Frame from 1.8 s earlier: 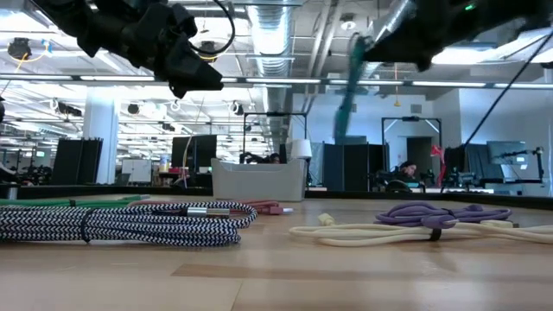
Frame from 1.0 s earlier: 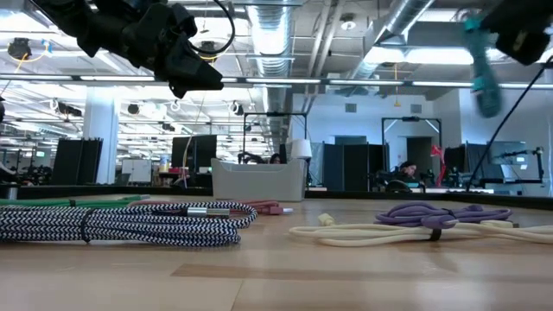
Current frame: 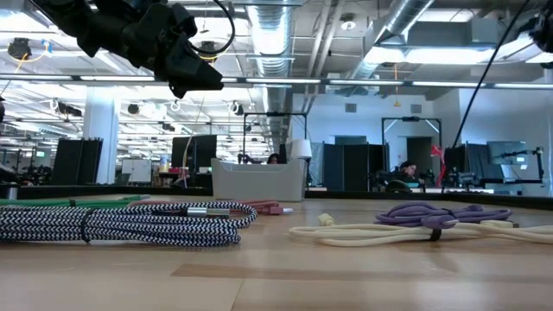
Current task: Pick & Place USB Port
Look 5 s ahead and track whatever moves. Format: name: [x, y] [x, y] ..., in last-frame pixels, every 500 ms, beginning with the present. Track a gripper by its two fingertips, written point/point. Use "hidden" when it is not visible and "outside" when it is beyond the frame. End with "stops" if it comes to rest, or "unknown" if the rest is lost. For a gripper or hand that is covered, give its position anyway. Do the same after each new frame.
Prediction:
purple coiled USB cable: [442, 214] [442, 214] [442, 214] [442, 214] [442, 214] [442, 214] [442, 213] [430, 211] [396, 179] [396, 202] [397, 206]
robot's right gripper: outside outside outside outside [464, 85]/[459, 89] [497, 167]/[488, 168] [515, 216]/[495, 214] [494, 217]/[492, 217] [434, 142]/[434, 142] [365, 117]/[365, 117] [395, 133]/[394, 134]

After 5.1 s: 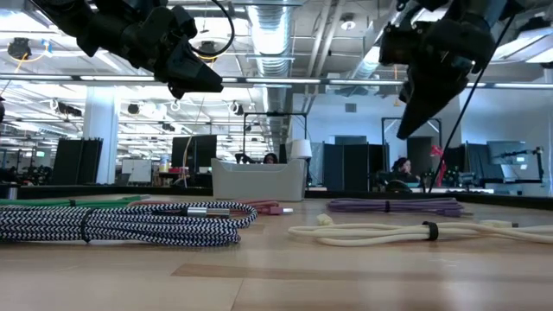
purple coiled USB cable: [397, 206] [397, 206] [397, 206] [397, 206] [397, 205] [387, 187] [351, 147] [309, 123] [273, 130] [264, 160] hidden
robot's left gripper: [221, 89]/[220, 82] [220, 90]/[219, 84] [218, 94]/[217, 87] [217, 97]/[215, 90] stops
robot's right gripper: [399, 135]/[398, 137] [416, 154]/[416, 159] [418, 188]/[419, 190] [422, 221]/[421, 219] [418, 219]/[418, 219] [416, 205]/[415, 205] [365, 148]/[365, 148] [317, 119]/[317, 119] [279, 135]/[279, 135] [271, 164]/[271, 164] [268, 154]/[271, 154]

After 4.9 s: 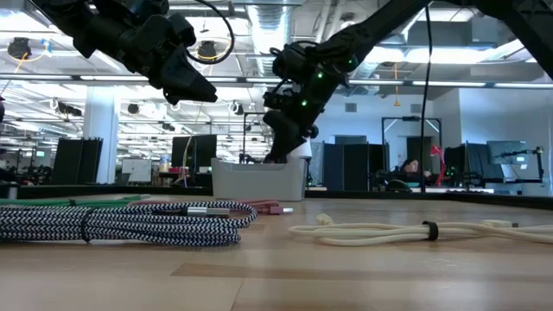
robot's left gripper: [215, 99]/[214, 93] [215, 99]/[214, 93] [215, 99]/[214, 93] [215, 99]/[214, 93] [212, 104]/[211, 97] [211, 105]/[210, 98] [210, 107]/[209, 100] [210, 107]/[208, 100] stops
robot's right gripper: [269, 159]/[272, 159] [280, 108]/[283, 109] [336, 61]/[335, 66] [391, 52]/[385, 62] [453, 149]/[437, 151] [505, 190]/[480, 192] [506, 214]/[484, 214] [496, 238]/[495, 237] [433, 152]/[433, 152] [421, 193]/[418, 193] [459, 181]/[434, 192]

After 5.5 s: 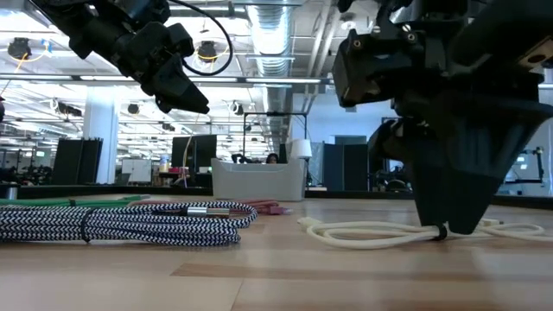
cream coiled USB cable: [426, 233] [428, 230] [429, 226] [391, 161] [344, 123] [299, 122] [273, 131] [253, 140] [254, 150] [256, 159] [257, 173]
robot's right gripper: [455, 219]/[432, 224] [451, 228]/[443, 230] [442, 224]/[442, 224] [409, 165]/[409, 165] [340, 117]/[340, 117] [292, 104]/[292, 104] [271, 104]/[271, 104] [252, 142]/[252, 142] [259, 159]/[259, 159] [261, 161]/[261, 161] [252, 140]/[255, 140]

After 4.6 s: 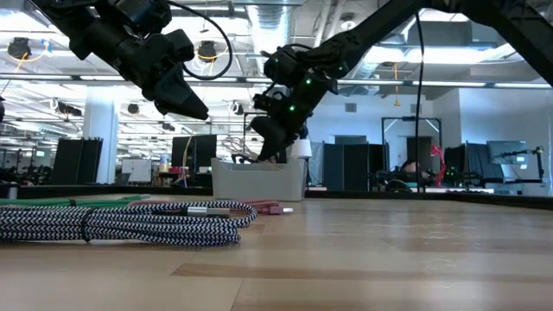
cream coiled USB cable: [257, 162] [257, 176] stops
robot's left gripper: [206, 117]/[205, 112] [206, 117]/[205, 112] [206, 117]/[205, 112] [206, 117]/[205, 112] [206, 118]/[205, 113] [206, 117]/[205, 112] [212, 107]/[212, 98] [210, 111]/[209, 105] [211, 127]/[207, 118] [212, 158]/[209, 139] [212, 197]/[211, 180]
robot's right gripper: [260, 159]/[260, 159] [253, 137]/[256, 137] [262, 103]/[263, 103] [320, 119]/[320, 120] [307, 72]/[307, 74] [343, 61]/[342, 64] [376, 57]/[375, 61] [381, 68]/[381, 70] [405, 76]/[405, 78] [412, 78]/[413, 79] [411, 75]/[412, 76]

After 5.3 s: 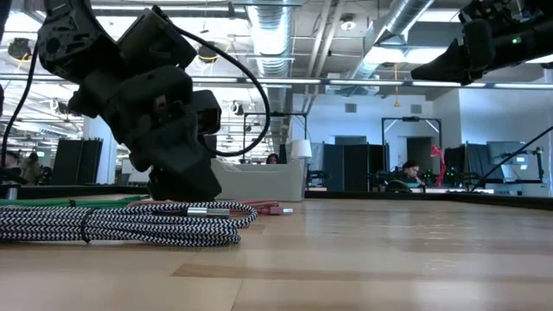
pink coiled USB cable: [211, 208] [212, 208] [215, 203] [233, 173] [256, 117] [248, 119] [253, 137] [257, 152] [257, 157] hidden hidden
robot's left gripper: [213, 209]/[213, 191] [216, 208]/[217, 195] [222, 218]/[222, 217] [242, 157]/[242, 157] [257, 107]/[257, 107] [249, 113]/[249, 113] [263, 128]/[263, 128] [259, 148]/[259, 148] [258, 152]/[258, 152] [256, 146]/[259, 146] [237, 108]/[238, 107]

